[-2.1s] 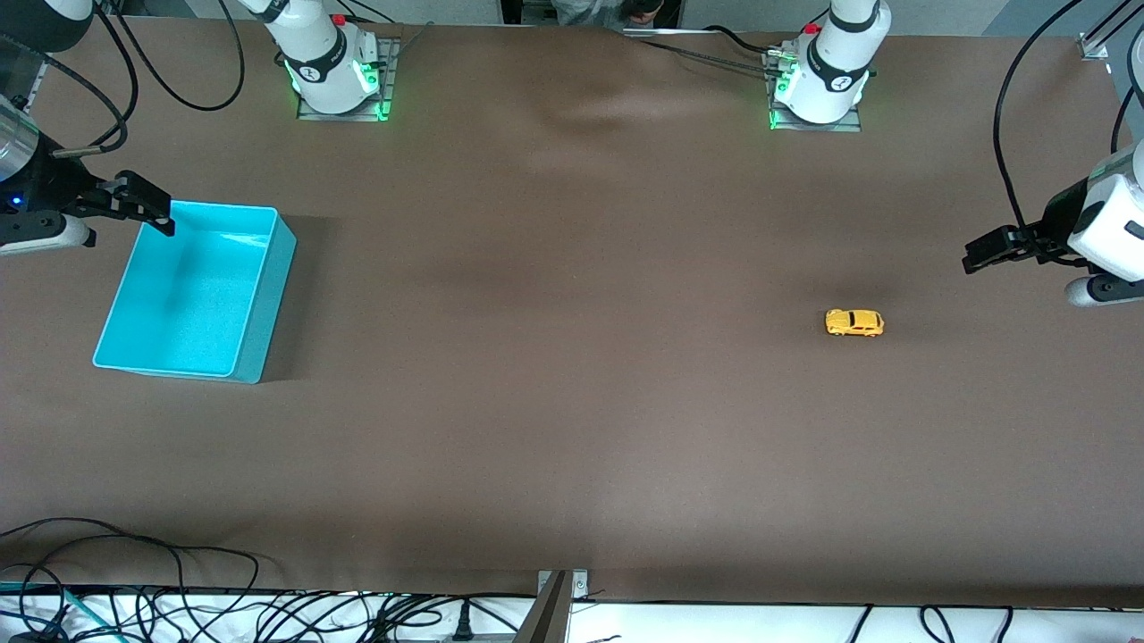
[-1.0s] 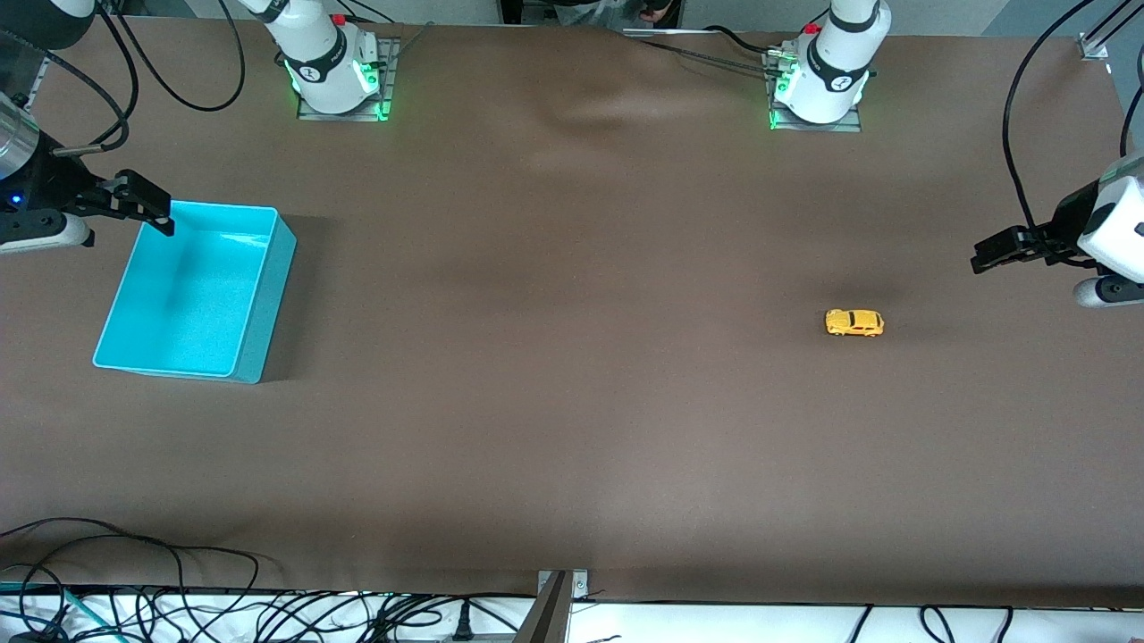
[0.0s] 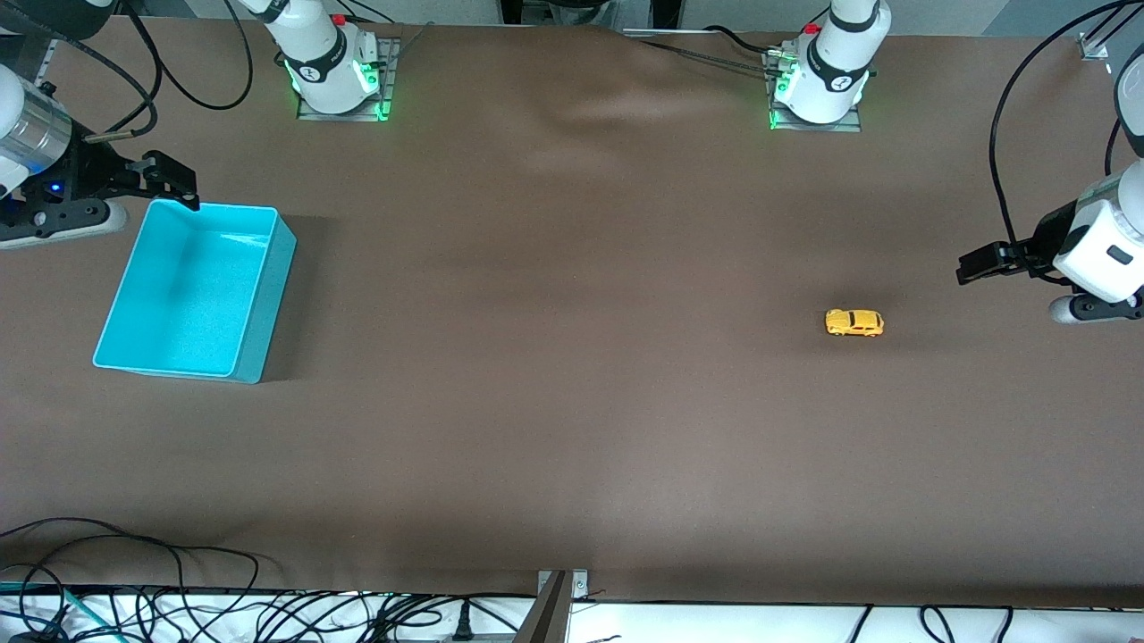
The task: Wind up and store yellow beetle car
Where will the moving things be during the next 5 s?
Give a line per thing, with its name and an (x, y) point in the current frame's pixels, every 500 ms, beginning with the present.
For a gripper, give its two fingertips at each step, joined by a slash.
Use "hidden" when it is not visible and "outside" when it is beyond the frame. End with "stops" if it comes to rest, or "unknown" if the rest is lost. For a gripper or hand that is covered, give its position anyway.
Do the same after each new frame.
robot's left gripper: (961, 277)/(1026, 270) (954, 281)/(1019, 275) (954, 282)/(1018, 275) (952, 283)/(1016, 277) (953, 283)/(1017, 277) (947, 287)/(1008, 280) (951, 300)/(1007, 287) (933, 331)/(968, 292) (909, 357)/(916, 306) (877, 345)/(880, 297) (867, 344)/(867, 299)

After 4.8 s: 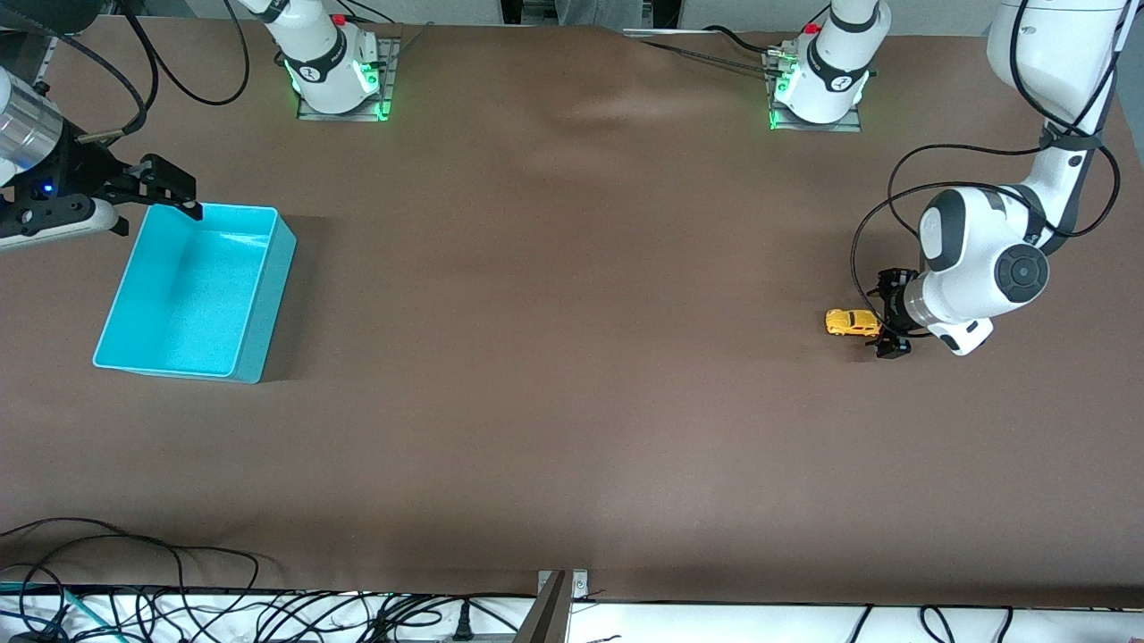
yellow beetle toy car: (854, 323) (854, 323) (854, 323) (852, 326) (825, 326) (795, 321) (802, 323) (824, 327) (856, 327) (886, 329) (901, 330)
robot's left gripper: (868, 344)/(869, 298) (866, 346)/(864, 301) (859, 346)/(857, 303) (855, 335)/(854, 314) (825, 339)/(824, 317) (796, 331)/(795, 310) (800, 333)/(799, 311) (824, 337)/(822, 315) (861, 338)/(859, 317) (889, 339)/(888, 318) (906, 340)/(904, 319)

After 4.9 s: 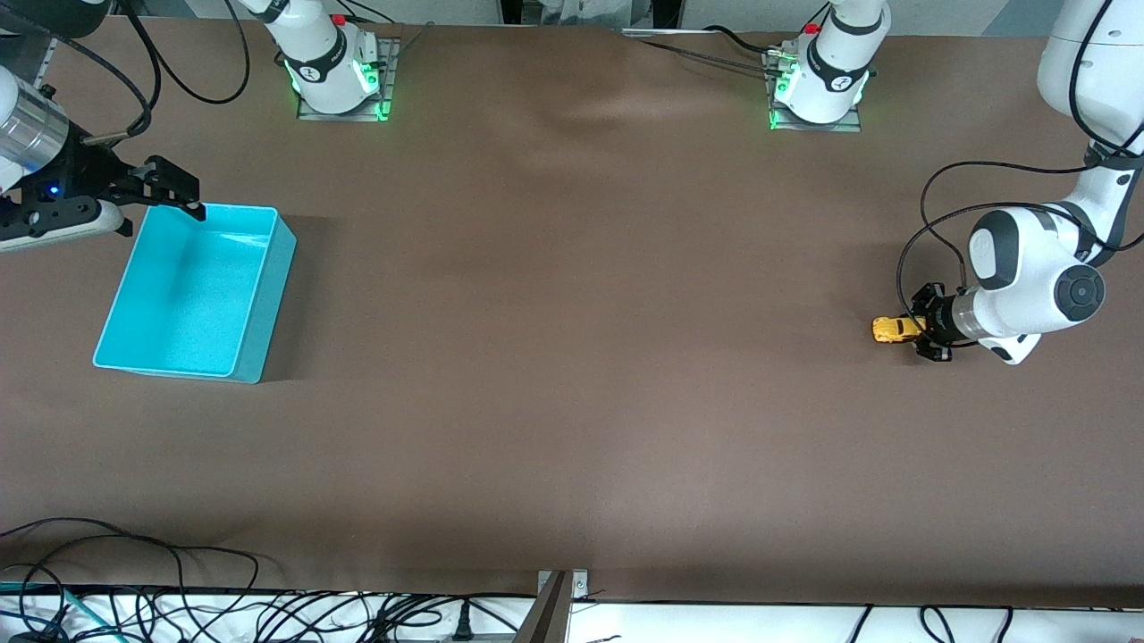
yellow beetle toy car: (901, 330) (904, 330) (895, 330) (761, 330) (501, 333) (368, 341) (318, 345) stops
robot's left gripper: (905, 340)/(903, 319) (909, 341)/(907, 320) (909, 347)/(906, 317) (916, 359)/(911, 314) (924, 372)/(925, 324) (933, 387)/(951, 341) (943, 395)/(969, 352) (957, 399)/(988, 356) (958, 364)/(1009, 340) (959, 337)/(1015, 317) (942, 331)/(1000, 313)

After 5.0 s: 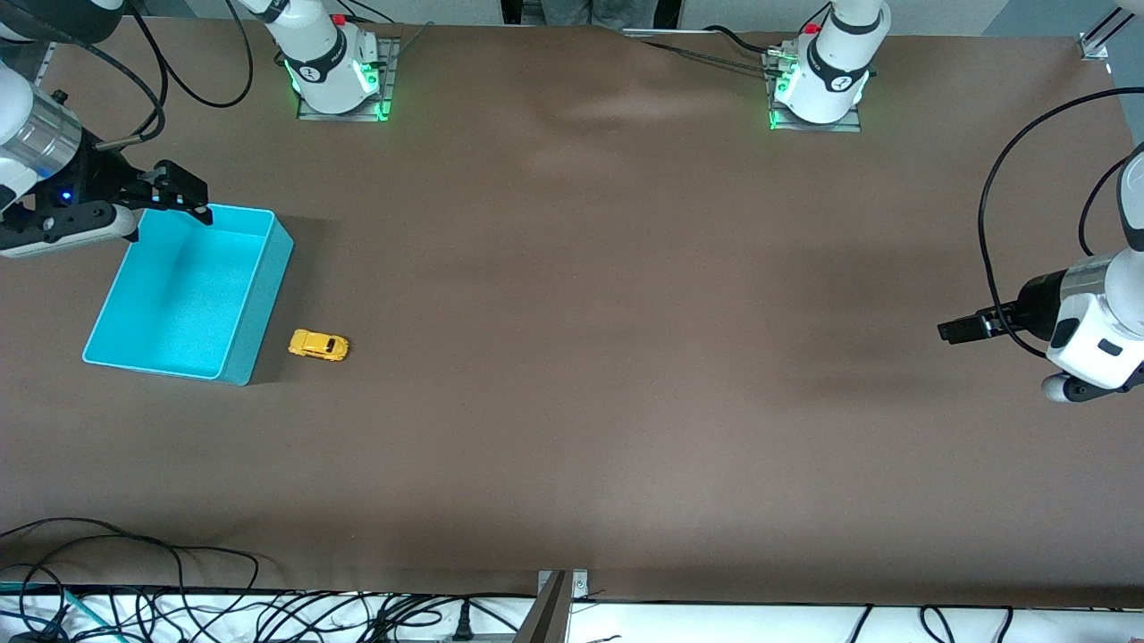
yellow beetle toy car: (318, 345) (318, 345) (318, 345) (318, 345) (318, 345) (318, 345) (318, 345) (311, 327) (302, 307) (291, 288) (234, 274)
robot's right gripper: (138, 235)/(206, 219) (136, 236)/(204, 220) (174, 271)/(234, 242) (227, 306)/(276, 272) (265, 331)/(300, 292) (288, 354)/(314, 313) (301, 358)/(325, 318) (319, 353)/(334, 327) (321, 341)/(332, 319) (287, 301)/(296, 276) (215, 289)/(219, 263)

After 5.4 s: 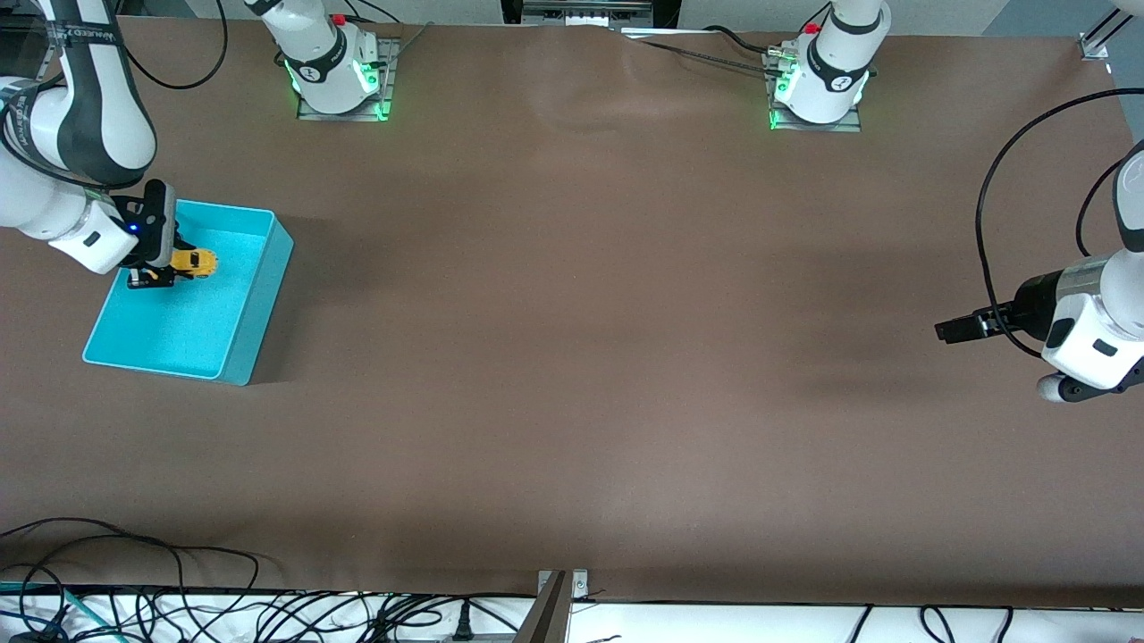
yellow beetle toy car: (188, 263) (190, 254) (207, 247) stops
robot's right gripper: (187, 277)/(189, 251) (190, 268)/(190, 244) (213, 261)/(211, 239) (208, 259)/(206, 237) (205, 256)/(205, 231) (195, 270)/(194, 228) (188, 297)/(190, 251) (219, 313)/(220, 268) (212, 325)/(217, 278) (175, 301)/(199, 253) (180, 295)/(228, 263)

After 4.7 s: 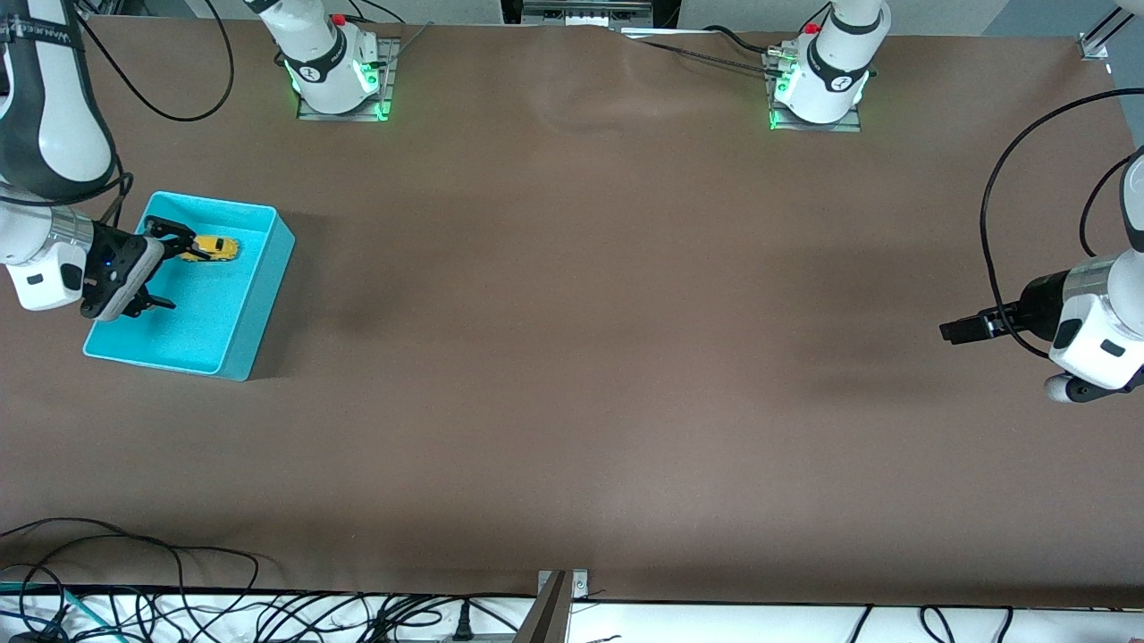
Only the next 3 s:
robot's left gripper: (944, 331)/(1002, 313) (952, 332)/(1010, 314) (958, 335)/(1016, 316) (965, 336)/(1024, 318) (980, 336)/(1039, 319) (954, 333)/(1018, 317) (926, 315)/(991, 305)
robot's right gripper: (173, 302)/(205, 257) (182, 286)/(235, 261) (149, 234)/(217, 223) (121, 198)/(195, 191) (101, 199)/(175, 194) stops

